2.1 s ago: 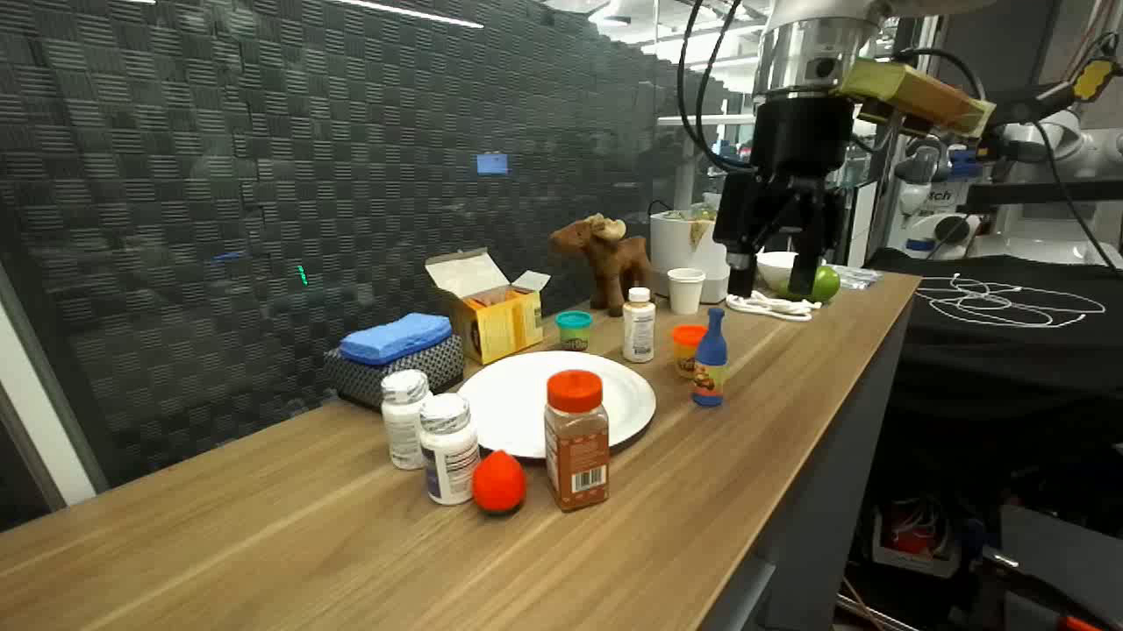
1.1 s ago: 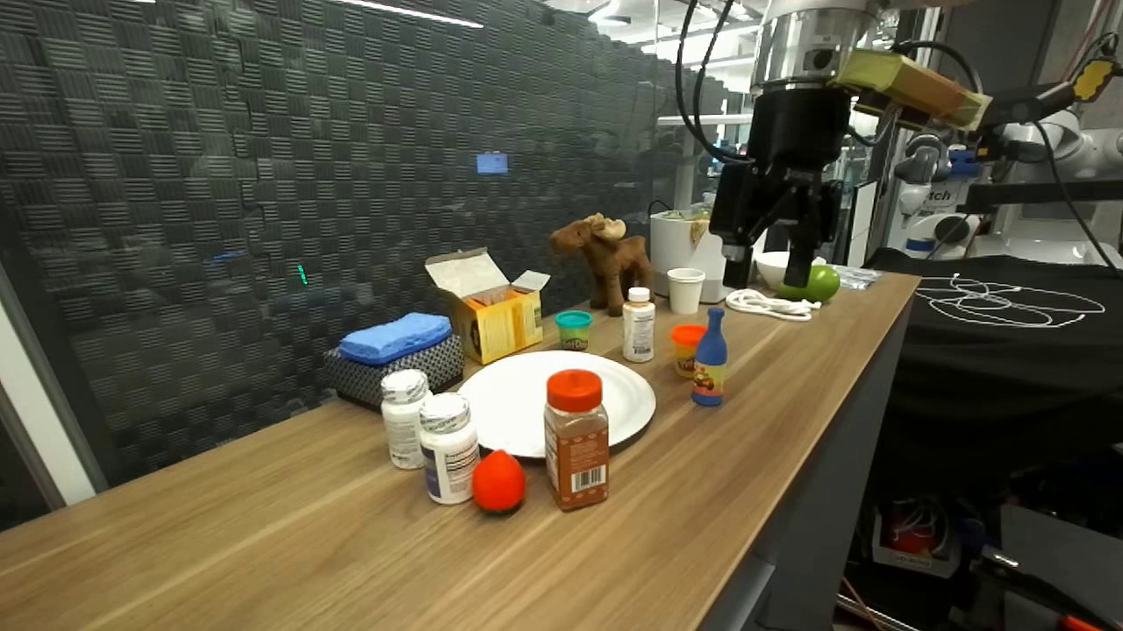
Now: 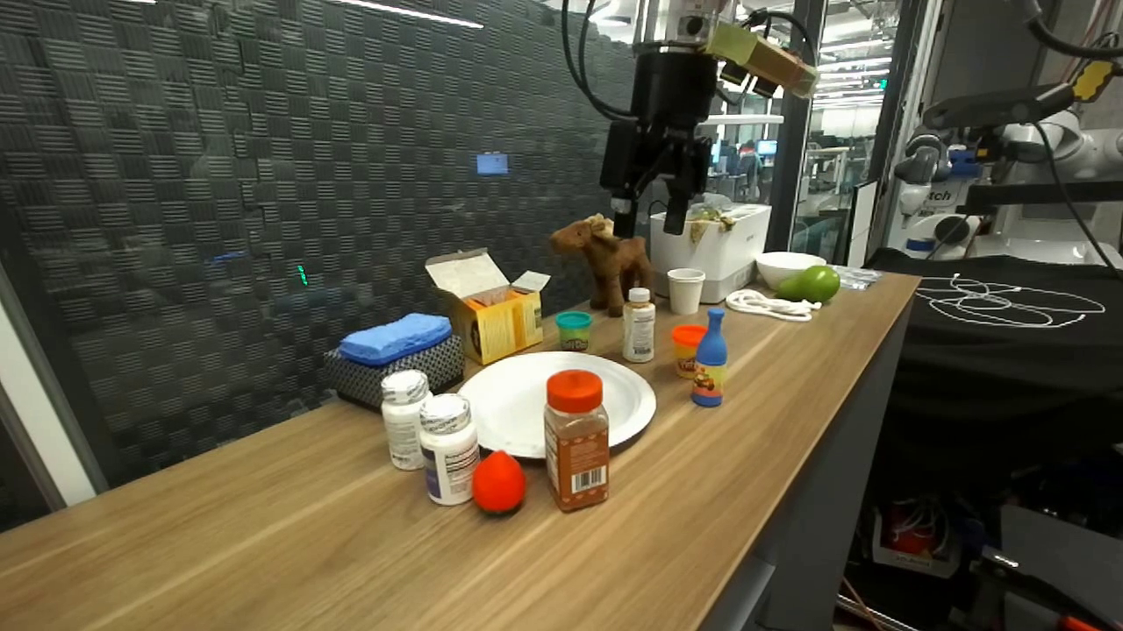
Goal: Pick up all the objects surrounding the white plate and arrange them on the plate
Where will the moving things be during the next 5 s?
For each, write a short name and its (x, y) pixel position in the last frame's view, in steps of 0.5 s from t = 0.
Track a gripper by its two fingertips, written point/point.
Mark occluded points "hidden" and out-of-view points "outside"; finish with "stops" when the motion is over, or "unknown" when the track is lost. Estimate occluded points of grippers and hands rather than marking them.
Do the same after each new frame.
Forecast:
Play-Doh tub with teal lid: (574, 331) (574, 331) (574, 331) (574, 331) (574, 331) (575, 330) (574, 324) (561, 311) (546, 310) (527, 344) (508, 377)
gripper: (672, 234)/(627, 239) (672, 233)/(627, 238) (659, 232)/(615, 240) (616, 250)/(575, 260) (592, 293)/(558, 311) (586, 308)/(555, 329) (583, 317)/(568, 330) (578, 283)/(561, 297) (547, 302)/(530, 318) (538, 354)/(520, 374) (506, 369)/(483, 391)

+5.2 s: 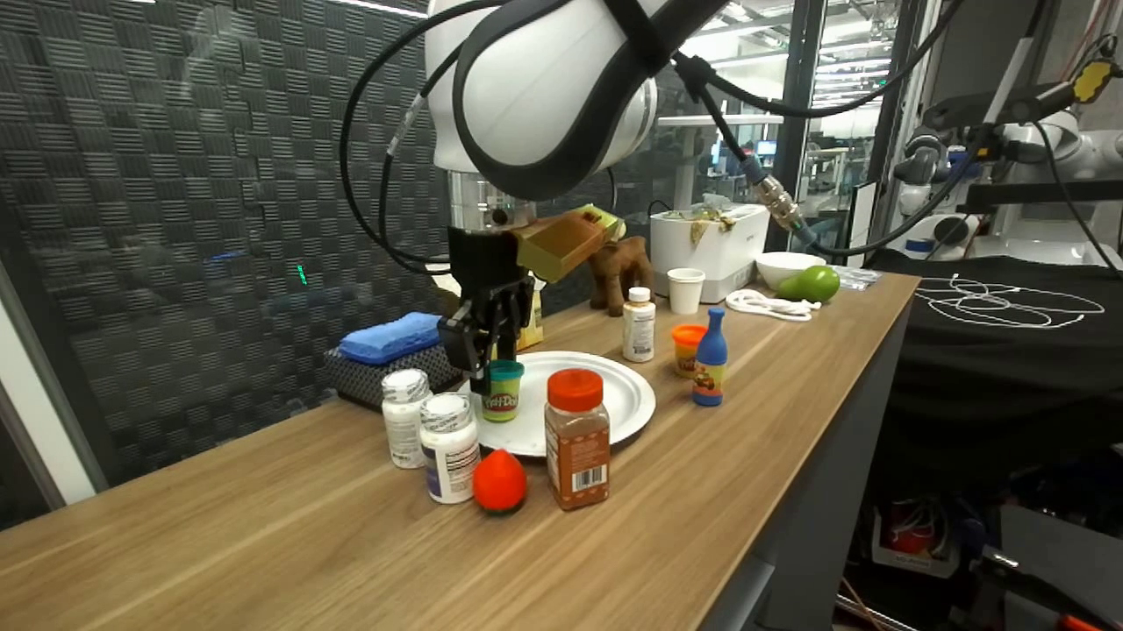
slim white bottle: (639, 326) (639, 326) (639, 326) (639, 326) (639, 326) (639, 326) (639, 326) (632, 320) (620, 315) (577, 312) (554, 338)
gripper: (505, 369)/(482, 392) (519, 358)/(479, 398) (530, 292)/(484, 321) (603, 254)/(557, 272) (651, 262)/(602, 273) (661, 276)/(611, 287) (662, 294)/(616, 306) (647, 300)/(626, 306) (631, 285)/(615, 290) (584, 281)/(567, 286) (560, 304)/(543, 311)

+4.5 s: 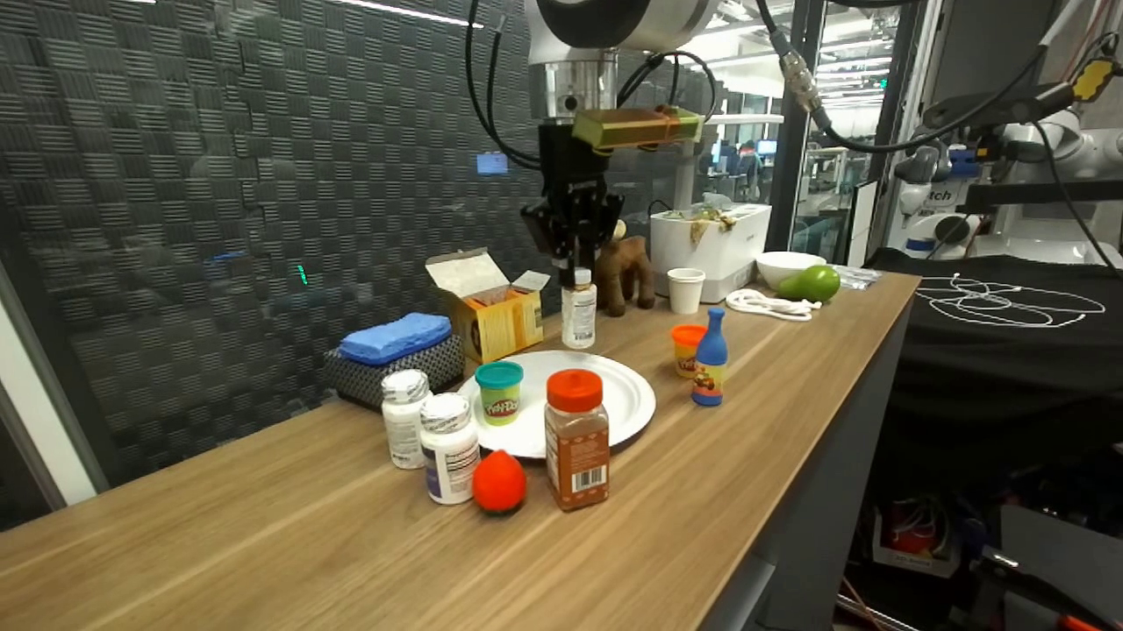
slim white bottle: (579, 310) (555, 337) (542, 348) (533, 351) (525, 355) stops
gripper: (587, 280)/(571, 286) (562, 302)/(544, 308) (541, 326)/(524, 333) (534, 326)/(511, 335) (548, 305)/(495, 324) (596, 243)/(541, 256) (677, 267)/(622, 281) (704, 302)/(646, 315) (715, 324)/(654, 336) (722, 337)/(659, 349) (711, 344)/(674, 351)

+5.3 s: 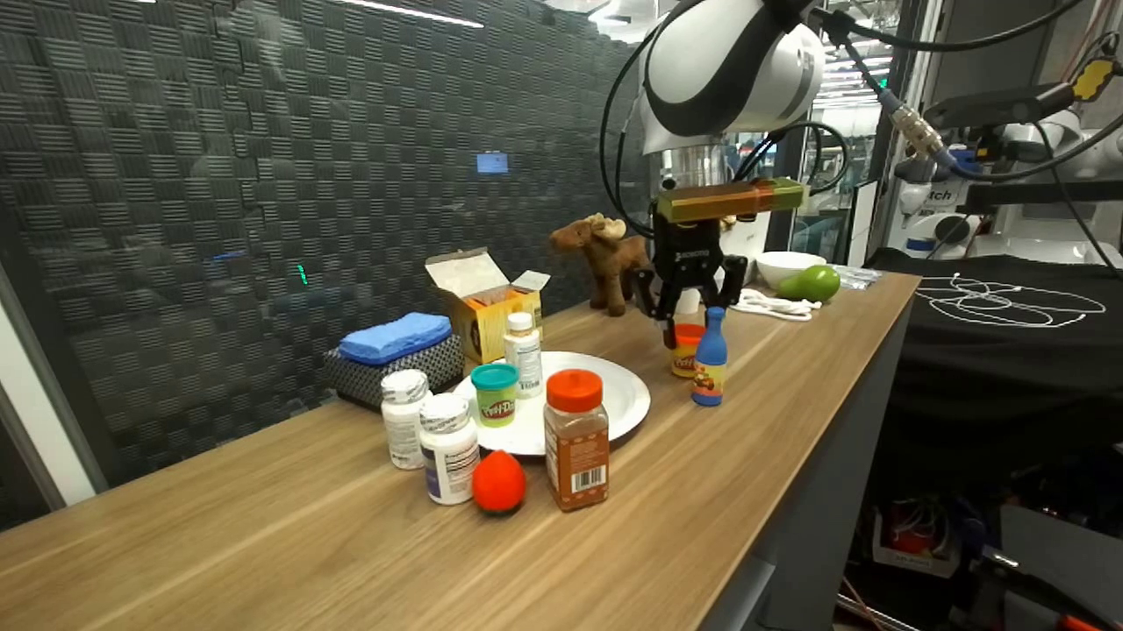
Play-Doh tub with orange lid: (686, 349) (649, 306) (591, 319) (578, 348) (567, 365) stops
gripper: (711, 342)/(674, 349) (672, 299)/(636, 305) (612, 307)/(576, 315) (595, 343)/(563, 356) (583, 350)/(553, 363) (584, 329)/(536, 351) (573, 282)/(523, 299) (528, 269)/(467, 287) (487, 335)/(422, 373) (464, 357)/(404, 403) (450, 345)/(392, 388)

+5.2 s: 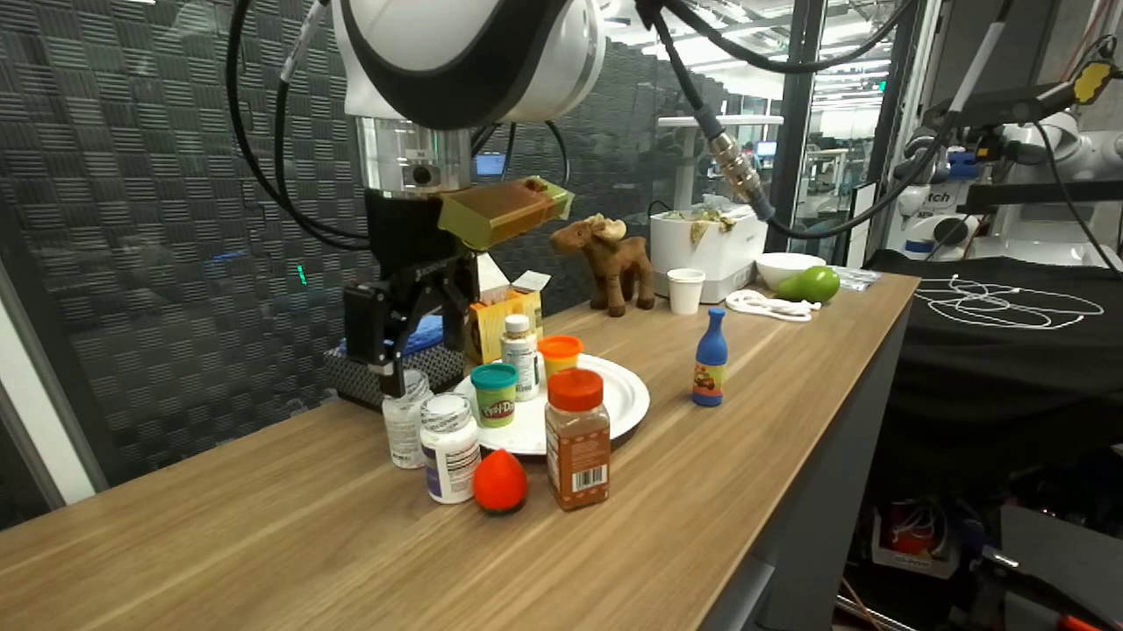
white pill bottle: (409, 419) (407, 419) (412, 414) (419, 379) (450, 290) (500, 242) (557, 268) (590, 296) (596, 325) (601, 354) (599, 368)
gripper: (452, 350)/(396, 392) (445, 355)/(391, 392) (426, 374)/(400, 393) (430, 353)/(403, 370) (469, 252)/(442, 260) (519, 195)/(493, 201) (579, 226)/(554, 238) (614, 264)/(589, 278) (631, 297)/(606, 310) (618, 321)/(594, 333) (613, 336)/(590, 349)

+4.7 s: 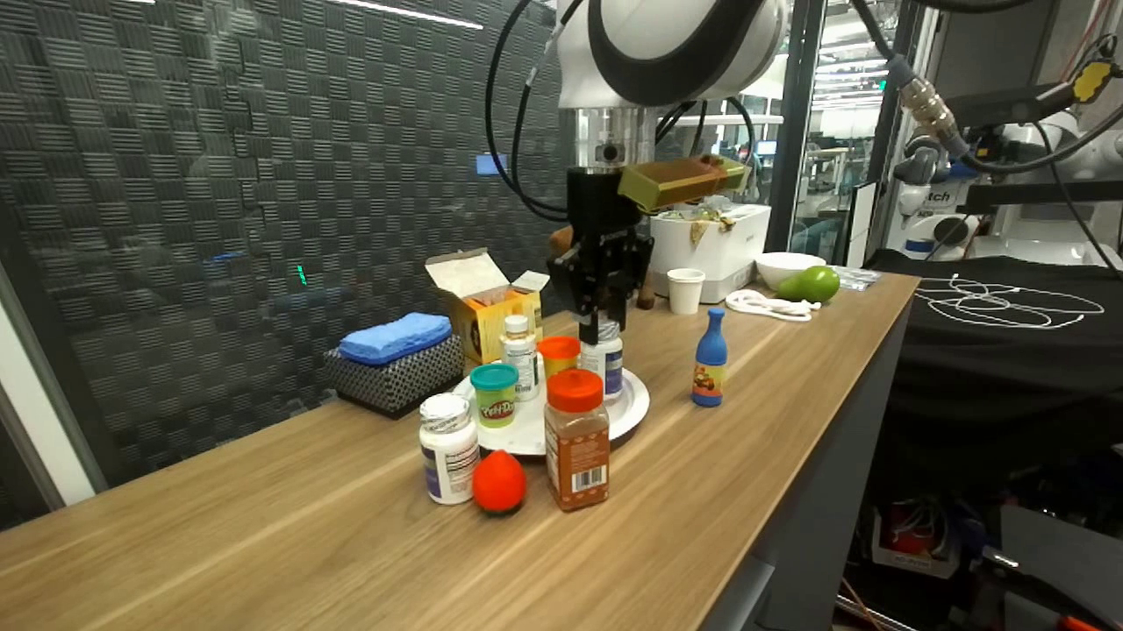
gripper: (615, 330)/(591, 342) (617, 332)/(585, 350) (619, 304)/(569, 328) (593, 244)/(535, 261) (547, 274)/(478, 303) (518, 350)/(445, 391) (490, 353)/(414, 393) (480, 368)/(409, 409) (494, 378)/(432, 419) (487, 383)/(430, 427) (478, 413)/(447, 441)

